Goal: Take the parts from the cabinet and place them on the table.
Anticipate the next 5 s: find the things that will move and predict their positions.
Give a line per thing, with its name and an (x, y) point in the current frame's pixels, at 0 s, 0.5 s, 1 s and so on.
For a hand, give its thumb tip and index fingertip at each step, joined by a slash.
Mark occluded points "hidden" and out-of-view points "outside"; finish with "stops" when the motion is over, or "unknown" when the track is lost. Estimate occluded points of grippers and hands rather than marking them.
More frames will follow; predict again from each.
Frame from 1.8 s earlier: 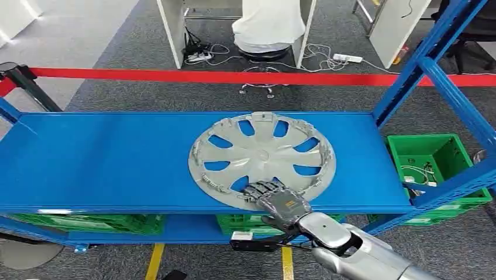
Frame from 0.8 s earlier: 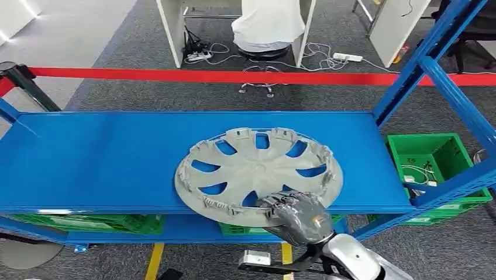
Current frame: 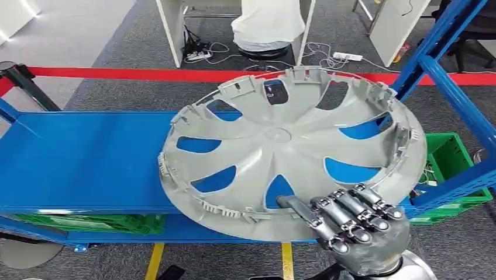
gray plastic hubcap: (291, 152) (298, 149) (298, 149) (293, 151) (283, 152) (276, 153) (272, 153) (270, 152) stops
right robot hand: (287, 207)/(278, 200) (291, 203)/(287, 198) (291, 203)/(287, 198) (291, 201)/(287, 195) (285, 199)/(283, 194) (279, 198)/(279, 194) (275, 197)/(276, 193) (273, 196)/(274, 193) stops

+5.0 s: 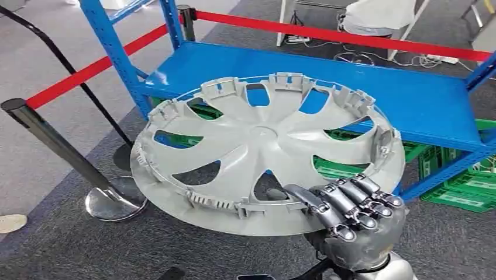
gray plastic hubcap: (267, 154) (265, 152) (262, 150) (258, 147) (254, 144) (249, 141) stops
right robot hand: (270, 196)/(273, 192) (267, 195)/(271, 191) (264, 194)/(268, 191) (260, 193)/(264, 190) (256, 191)/(259, 188) (252, 189)/(255, 186) stops

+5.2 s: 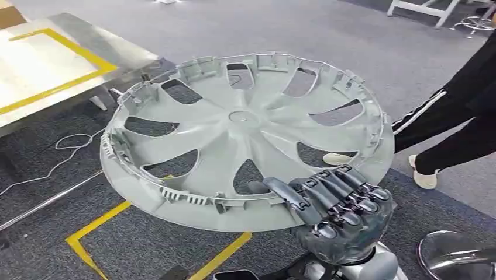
gray plastic hubcap: (247, 142) (245, 141) (245, 141) (244, 141) (242, 141) (241, 141) (238, 141) (236, 142) stops
right robot hand: (250, 189)/(254, 186) (247, 188)/(251, 185) (248, 188)/(252, 185) (247, 188)/(251, 184) (246, 187)/(250, 184) (244, 187)/(248, 183) (241, 188)/(246, 184) (239, 188)/(243, 184) stops

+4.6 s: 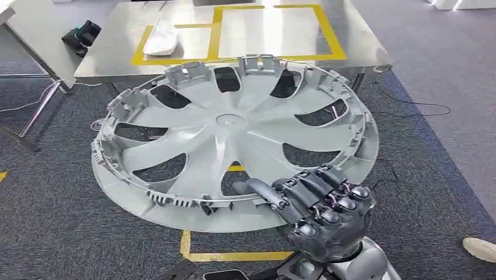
gray plastic hubcap: (235, 144) (235, 145) (240, 146) (238, 147) (234, 147) (227, 144) (221, 145) (217, 139) (219, 143) (239, 144) (285, 151)
right robot hand: (236, 190)/(239, 186) (236, 190)/(239, 186) (241, 192)/(244, 188) (238, 191)/(242, 187) (235, 191)/(238, 187) (228, 186)/(230, 182) (222, 186)/(223, 181) (220, 180)/(221, 176) (221, 183)/(223, 179) (239, 179)/(243, 174) (278, 180)/(285, 174)

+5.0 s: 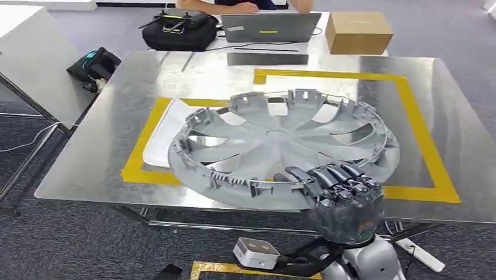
gray plastic hubcap: (283, 150) (322, 159) (369, 170) (389, 174) (389, 169) (366, 162) (344, 155) (334, 153) stops
right robot hand: (276, 179)/(283, 173) (314, 186)/(321, 177) (361, 190)/(366, 179) (386, 190)/(390, 177) (388, 187)/(392, 174) (358, 184)/(359, 171) (329, 181)/(325, 168) (315, 182)/(311, 168) (314, 188)/(316, 171) (313, 192)/(323, 170) (309, 192)/(325, 164)

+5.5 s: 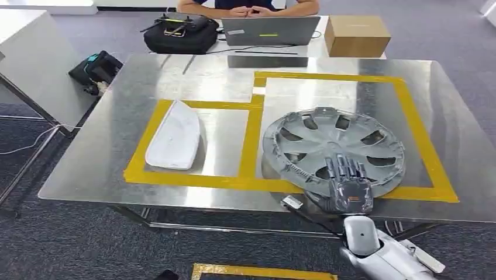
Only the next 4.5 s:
gray plastic hubcap: (334, 152) (329, 151) (318, 148) (317, 150) (310, 144) (314, 139) (316, 134) (309, 125) (303, 117) (299, 112)
right robot hand: (305, 192)/(328, 159) (302, 191)/(326, 159) (298, 190)/(321, 159) (296, 190)/(319, 157) (296, 185)/(319, 156) (295, 182)/(318, 154) stops

